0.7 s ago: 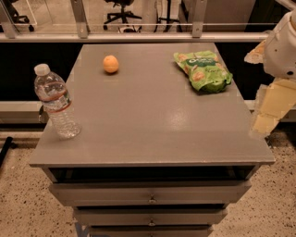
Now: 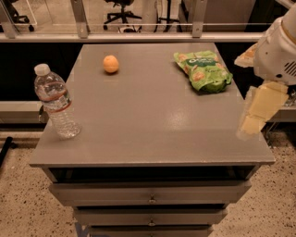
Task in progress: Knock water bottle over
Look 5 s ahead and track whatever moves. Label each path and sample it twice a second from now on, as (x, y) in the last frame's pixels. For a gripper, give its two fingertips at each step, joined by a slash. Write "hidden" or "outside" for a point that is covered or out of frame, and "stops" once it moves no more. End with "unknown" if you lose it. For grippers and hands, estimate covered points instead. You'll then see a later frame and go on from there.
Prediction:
robot gripper with yellow fingers: (242, 137)/(236, 62) (194, 138)/(193, 66) (146, 140)/(151, 70) (141, 141)/(146, 71) (126, 144)/(133, 73) (109, 144)/(118, 75) (92, 144)/(104, 77) (76, 144)/(90, 79) (61, 143)/(79, 81) (51, 137)/(69, 83) (49, 121)/(62, 86)

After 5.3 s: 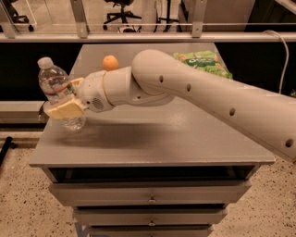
clear plastic water bottle: (62, 95) (79, 78) (103, 73) (123, 75) (132, 86) (131, 96) (131, 106) (133, 109) (138, 105) stops
robot gripper with yellow fingers: (47, 111)/(58, 88) (67, 95)/(77, 73) (94, 93)/(101, 69) (117, 97)/(121, 71) (130, 107)/(132, 80) (132, 115)/(134, 88) (134, 124)/(136, 96) (134, 134)/(136, 95) (133, 150)/(136, 77) (132, 147)/(136, 75) (137, 138)/(141, 72)

